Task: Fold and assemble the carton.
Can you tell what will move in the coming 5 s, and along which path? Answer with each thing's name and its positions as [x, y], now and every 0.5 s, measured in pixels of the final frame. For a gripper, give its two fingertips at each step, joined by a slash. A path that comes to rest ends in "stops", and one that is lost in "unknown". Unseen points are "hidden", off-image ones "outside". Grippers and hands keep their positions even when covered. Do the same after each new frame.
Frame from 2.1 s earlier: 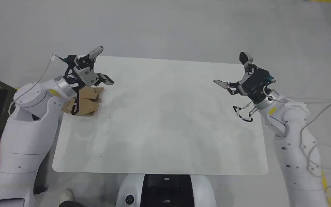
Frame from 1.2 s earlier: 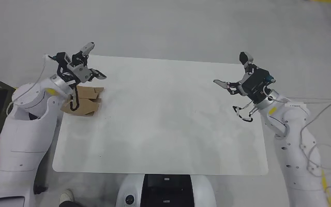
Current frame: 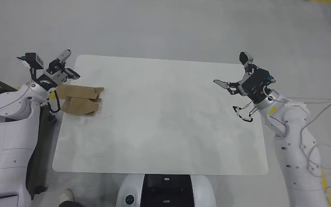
brown cardboard carton: [80, 99] [80, 99] [80, 99] [80, 99] [80, 99] [80, 98] [78, 94] [80, 83] [95, 71] [113, 62] [137, 63]
robot's left gripper: [78, 69]/[68, 50] [55, 76]/[42, 60] [38, 91]/[31, 76] [48, 101]/[44, 85] [56, 99]/[52, 83] [61, 94]/[59, 87] [57, 88]/[57, 88] [49, 73]/[49, 73] [59, 52]/[59, 52] [91, 43]/[91, 43] [118, 41]/[118, 41]

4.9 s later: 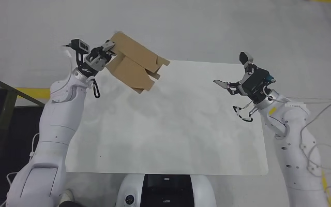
brown cardboard carton: [135, 62] [144, 69] [144, 71] [146, 77] [149, 73] [152, 73] [155, 77] [154, 79] [154, 78] [153, 68] [158, 66]
robot's left gripper: [114, 41]/[114, 41] [126, 46]/[126, 45] [126, 46]/[126, 46] [135, 52]/[135, 52] [139, 46]/[139, 45] [142, 46]/[142, 46] [148, 49]/[148, 49] [148, 52]/[147, 52] [147, 50]/[147, 50] [138, 40]/[138, 40] [144, 38]/[144, 38]
robot's right gripper: [212, 82]/[242, 51] [212, 82]/[242, 51] [212, 82]/[242, 51] [203, 90]/[228, 65] [188, 98]/[198, 94] [186, 95]/[191, 95] [181, 90]/[183, 96] [181, 89]/[181, 94] [178, 94]/[178, 94] [186, 90]/[184, 97] [172, 97]/[169, 103]

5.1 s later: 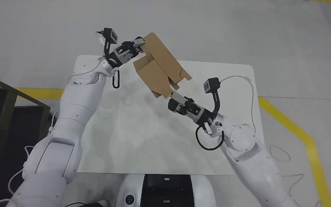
robot's left gripper: [145, 39]/[145, 39] [148, 41]/[147, 41] [148, 41]/[147, 41] [145, 45]/[145, 45] [142, 47]/[142, 47] [142, 49]/[142, 49] [144, 54]/[140, 45] [148, 56]/[144, 46] [146, 52]/[146, 51] [145, 55]/[145, 55] [144, 59]/[144, 59]
robot's right gripper: [172, 94]/[169, 101] [167, 90]/[166, 96] [164, 91]/[164, 92] [169, 87]/[169, 87] [167, 93]/[167, 93] [165, 95]/[165, 95] [164, 94]/[164, 94] [163, 93]/[163, 93] [163, 91]/[163, 91] [166, 87]/[166, 87] [175, 79]/[175, 79]

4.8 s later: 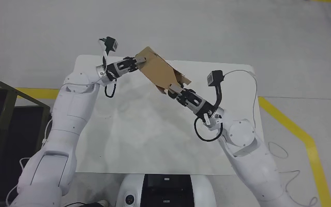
brown cardboard carton: [160, 70] [161, 68] [169, 64] [165, 68] [162, 76] [161, 81] [165, 80] [166, 78] [167, 80] stops
robot's left gripper: [146, 58]/[146, 58] [142, 61]/[142, 61] [141, 63]/[141, 63] [125, 45]/[124, 43] [120, 52]/[113, 38] [118, 49]/[122, 49] [115, 45]/[125, 54] [115, 43]/[126, 55] [126, 47]/[137, 76] [139, 55]/[146, 88] [139, 55]/[146, 88]
robot's right gripper: [169, 85]/[169, 85] [179, 77]/[179, 77] [179, 77]/[179, 77] [175, 82]/[175, 82] [170, 93]/[170, 93] [171, 96]/[171, 96] [176, 90]/[176, 90] stops

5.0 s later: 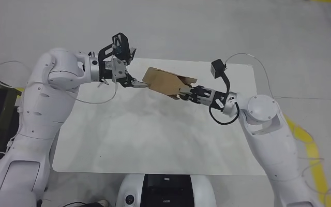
brown cardboard carton: [167, 82] [163, 87] [163, 90] [163, 90] [164, 91] [164, 93] [165, 95] [166, 95] [166, 94] [165, 90] [164, 88]
robot's left gripper: [139, 55]/[146, 88] [151, 62]/[152, 100] [156, 73]/[152, 109] [156, 73]/[152, 109] [157, 74]/[153, 111] [160, 77]/[154, 112] [162, 78]/[155, 112] [164, 88]/[159, 109] [162, 87]/[158, 107] [161, 87]/[157, 106] [159, 81]/[157, 100]
robot's right gripper: [178, 89]/[178, 89] [176, 91]/[176, 91] [178, 94]/[179, 94] [178, 92]/[178, 92] [176, 93]/[176, 93] [174, 96]/[174, 96] [171, 99]/[171, 99] [172, 100]/[172, 100] [170, 100]/[171, 100] [168, 94]/[177, 101] [183, 81]/[186, 89]

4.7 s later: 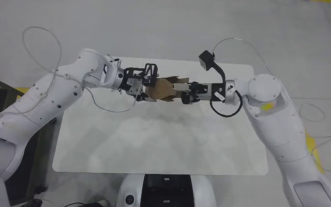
robot's left gripper: [158, 83]/[155, 102] [158, 80]/[156, 100] [159, 81]/[156, 103] [159, 83]/[155, 106] [161, 83]/[156, 105] [163, 81]/[159, 103] [164, 79]/[160, 102] [164, 77]/[160, 100] [167, 79]/[162, 101] [164, 74]/[160, 96] [162, 67]/[153, 107]
robot's right gripper: [173, 87]/[182, 97] [190, 77]/[191, 86] [195, 79]/[194, 89] [192, 82]/[191, 91] [183, 86]/[184, 93] [181, 85]/[182, 92] [176, 88]/[178, 92] [173, 92]/[175, 94] [170, 89]/[173, 92] [171, 89]/[174, 92] [174, 87]/[176, 89]

